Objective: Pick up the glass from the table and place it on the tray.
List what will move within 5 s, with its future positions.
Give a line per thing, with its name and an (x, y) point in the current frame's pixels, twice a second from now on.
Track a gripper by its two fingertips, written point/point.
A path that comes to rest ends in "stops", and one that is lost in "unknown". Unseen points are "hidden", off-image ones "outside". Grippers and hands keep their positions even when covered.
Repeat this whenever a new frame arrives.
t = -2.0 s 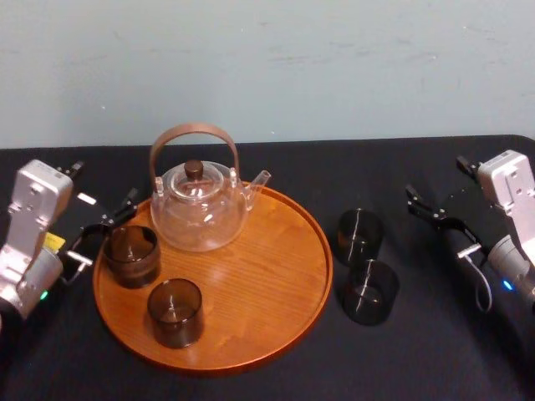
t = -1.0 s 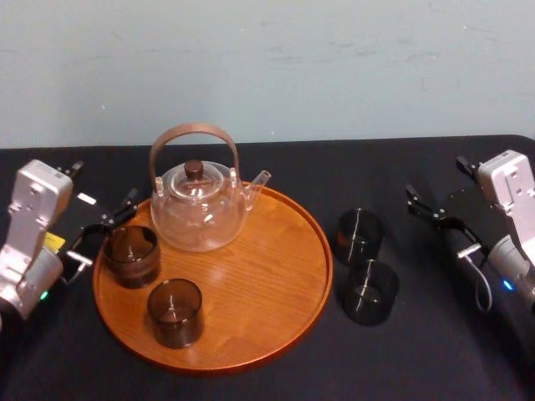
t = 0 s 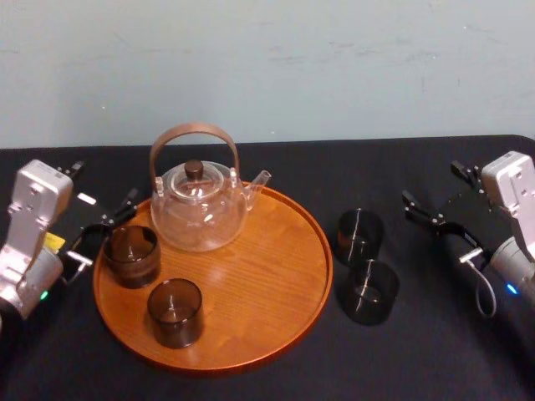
robot's right gripper: (407, 190)/(453, 164) (412, 215)/(457, 187) (416, 251)/(459, 220) (403, 281)/(443, 246) (393, 304)/(430, 267) (384, 313)/(418, 276) (370, 309)/(405, 274) (364, 305)/(398, 272) (355, 298)/(389, 266) (351, 299)/(384, 268) (349, 302)/(383, 270)

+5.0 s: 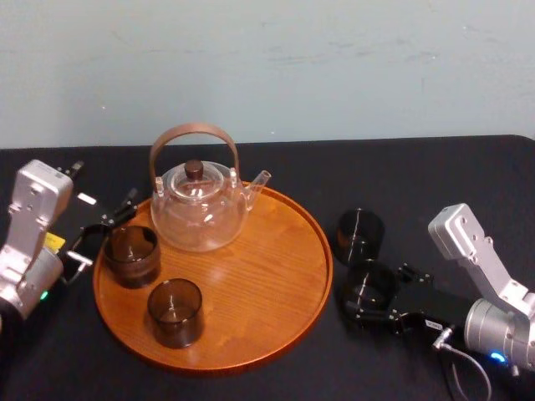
smoky glass cup: (369, 292) (369, 292) (371, 290) (365, 282) (339, 276) (310, 278) (281, 282) (266, 285) (265, 288) (264, 292) (263, 297)
robot's right gripper: (349, 302)/(383, 270) (351, 299)/(381, 270) (354, 298)/(383, 269) (351, 290)/(377, 257) (324, 286)/(348, 249) (289, 287)/(312, 248) (261, 294)/(282, 254) (251, 299)/(271, 259) (249, 301)/(270, 262) (251, 303)/(271, 265) (252, 304)/(273, 266)

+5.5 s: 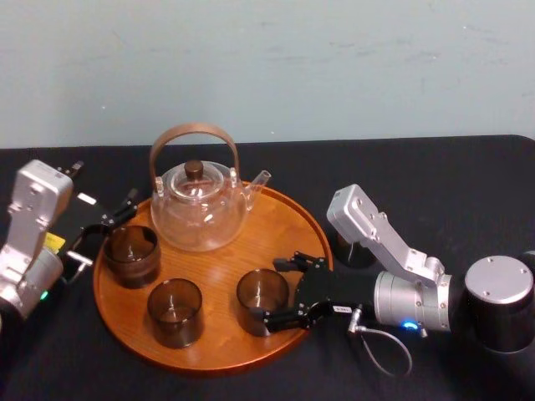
robot's right gripper: (251, 307)/(274, 264) (251, 307)/(274, 264) (267, 310)/(288, 266) (304, 306)/(323, 260) (346, 290)/(370, 250) (378, 265)/(411, 236) (377, 255)/(412, 231) (372, 251)/(408, 230) (360, 250)/(395, 228) (352, 245)/(387, 224) (347, 244)/(380, 222)

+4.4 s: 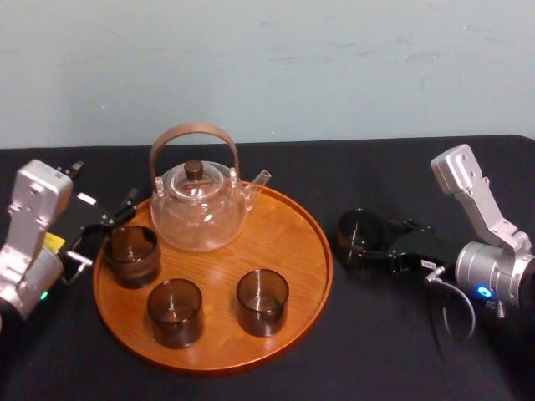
smoky glass cup: (359, 238) (359, 238) (359, 238) (359, 238) (359, 238) (359, 231) (349, 216) (326, 210) (302, 210) (290, 219) (288, 226)
robot's right gripper: (354, 246)/(389, 224) (347, 244)/(381, 222) (342, 241)/(375, 219) (341, 241)/(374, 218) (342, 240)/(372, 219) (342, 235)/(372, 214) (334, 222)/(363, 197) (306, 209)/(332, 180) (284, 217)/(308, 187) (274, 227)/(297, 197) (273, 233)/(296, 204)

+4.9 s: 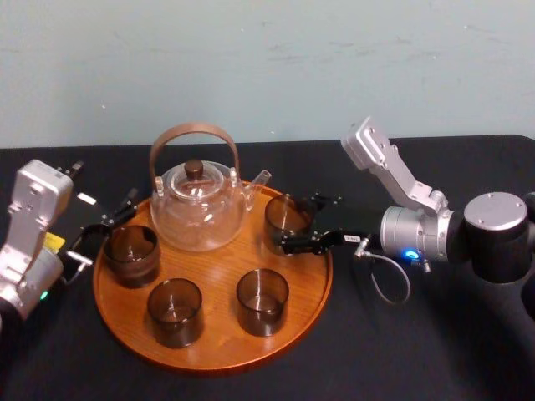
smoky glass cup: (288, 225) (288, 231) (289, 235) (289, 238) stops
robot's right gripper: (272, 232)/(296, 202) (272, 238)/(296, 210) (273, 243)/(297, 214) (274, 243)/(297, 214) (273, 244)/(299, 213) (278, 244)/(304, 213) (306, 246)/(332, 214) (342, 246)/(369, 214) (364, 207)/(399, 181) (369, 194)/(410, 173) (372, 195)/(413, 176)

